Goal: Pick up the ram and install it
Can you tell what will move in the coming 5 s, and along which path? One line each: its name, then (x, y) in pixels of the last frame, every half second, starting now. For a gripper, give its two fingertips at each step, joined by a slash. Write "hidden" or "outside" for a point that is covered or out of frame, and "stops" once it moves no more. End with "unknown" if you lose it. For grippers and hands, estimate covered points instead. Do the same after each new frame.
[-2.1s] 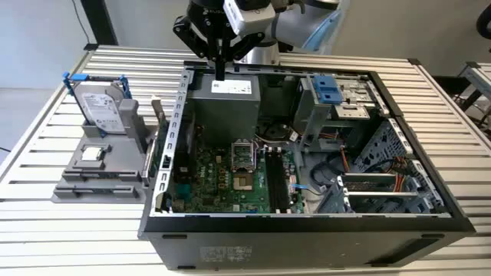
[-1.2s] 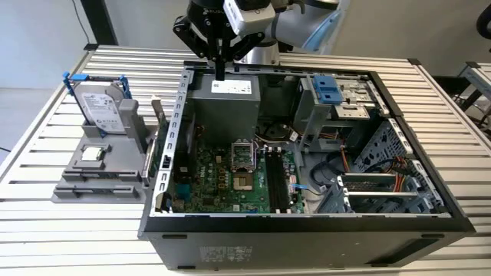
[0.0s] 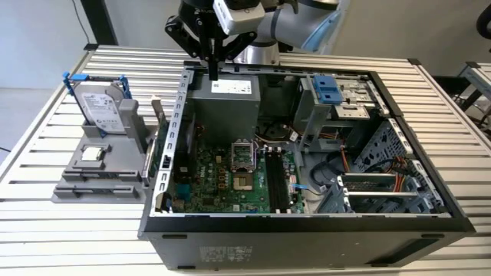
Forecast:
gripper: (214, 77)/(214, 77) (212, 77)/(212, 77) (212, 77)/(212, 77) (212, 77)/(212, 77) (208, 77)/(208, 77) (202, 77)/(202, 77) (197, 76)/(197, 76) (190, 76)/(190, 76) (185, 76)/(185, 76) (178, 76)/(178, 76) (172, 76)/(172, 76)

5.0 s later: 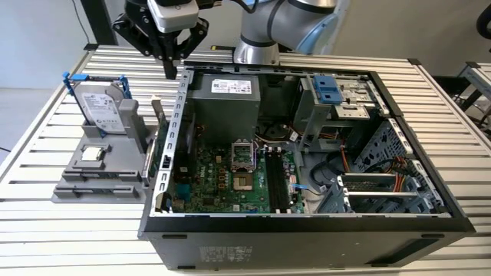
gripper: (172, 76)/(172, 76) (166, 75)/(166, 75) (160, 75)/(160, 75) (154, 75)/(154, 75) (148, 75)/(148, 75) (142, 75)/(142, 75) (136, 74)/(136, 74) (131, 74)/(131, 74) (126, 74)/(126, 74) (122, 74)/(122, 74) (117, 74)/(117, 74)

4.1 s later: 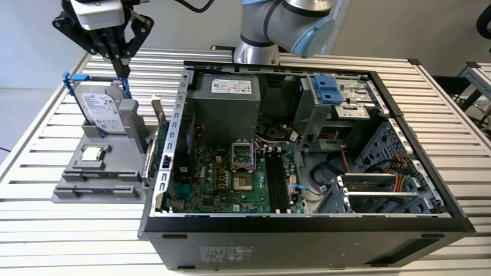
gripper: (125, 74)/(125, 74) (121, 74)/(121, 74) (116, 74)/(116, 74) (111, 74)/(111, 74) (103, 73)/(103, 73) (94, 73)/(94, 73) (85, 73)/(85, 73) (78, 73)/(78, 73) (77, 72)/(77, 72) stops

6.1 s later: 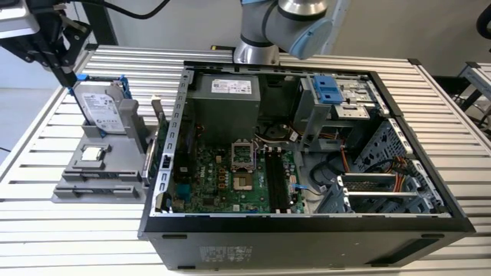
gripper: (71, 82)/(71, 82) (67, 87)/(67, 87) (64, 93)/(64, 93) (59, 99)/(59, 99) (56, 104)/(56, 104) (53, 106)/(53, 106) stops

